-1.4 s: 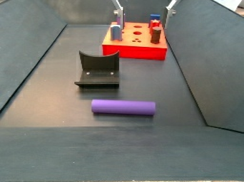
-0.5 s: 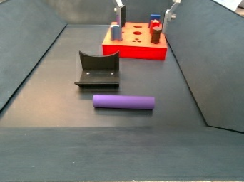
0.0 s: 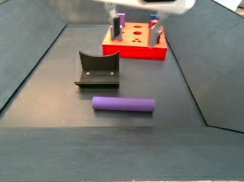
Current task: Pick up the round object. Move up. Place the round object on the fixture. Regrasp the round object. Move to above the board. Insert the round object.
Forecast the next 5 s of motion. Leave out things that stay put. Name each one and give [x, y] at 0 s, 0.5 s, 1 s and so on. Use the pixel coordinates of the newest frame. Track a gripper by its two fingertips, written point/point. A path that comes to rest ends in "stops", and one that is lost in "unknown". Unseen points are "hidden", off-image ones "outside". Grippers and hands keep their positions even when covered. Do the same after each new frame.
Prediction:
purple cylinder: [124, 104] [124, 104] [124, 103] [124, 103] [124, 103] [124, 103] [124, 103] [124, 104] [124, 104] [124, 95] [124, 87]
gripper: [118, 36]/[149, 45] [109, 53]/[131, 66] [111, 65]/[132, 82] [116, 66]/[130, 87] [122, 83]/[130, 107] [134, 93]/[136, 117] [142, 95]/[144, 119] [144, 102]/[145, 113] [145, 102]/[146, 113] [146, 98]/[148, 110] [147, 89]/[149, 100]

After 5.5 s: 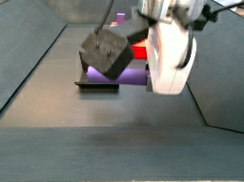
purple cylinder: [125, 76] [126, 59] [128, 38] [104, 21] [90, 12] [86, 14] [90, 18] [95, 21] [100, 25] [101, 26] [101, 32]
gripper: [148, 77]/[150, 89] [151, 63]/[153, 74] [155, 44]/[158, 54] [126, 24]/[132, 31] [107, 13]/[115, 18] [96, 13]/[108, 17] [92, 12]/[105, 16] [91, 11]/[105, 14] [92, 10]/[106, 11] [93, 10]/[107, 9] [95, 13]/[108, 12]

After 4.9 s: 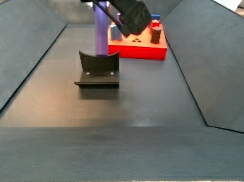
purple cylinder: [101, 28] [101, 48] [101, 57] stops
gripper: [94, 10]/[108, 10] [95, 30]/[107, 30] [95, 43]/[107, 42] [90, 43]/[112, 42] [85, 28]/[113, 28] [82, 7]/[113, 6] outside outside outside outside outside

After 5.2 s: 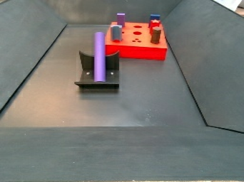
purple cylinder: [100, 57] [100, 57] [100, 57] [100, 57] [99, 55] [94, 43] [90, 22] [87, 5] hidden hidden hidden
gripper: outside outside [82, 9]/[113, 7] [84, 33]/[112, 31] [91, 48]/[107, 47] [89, 35]/[102, 35] [84, 13]/[98, 13] outside outside outside outside

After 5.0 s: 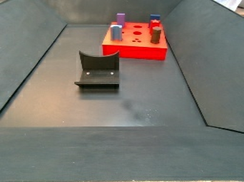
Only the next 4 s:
purple cylinder: hidden hidden hidden [135, 1] [138, 7] [138, 13] [139, 15] [135, 21] [133, 25]
gripper: outside outside outside outside outside [134, 1]/[144, 1] [134, 2]/[145, 3] [131, 12]/[140, 12] [128, 16]/[138, 17]

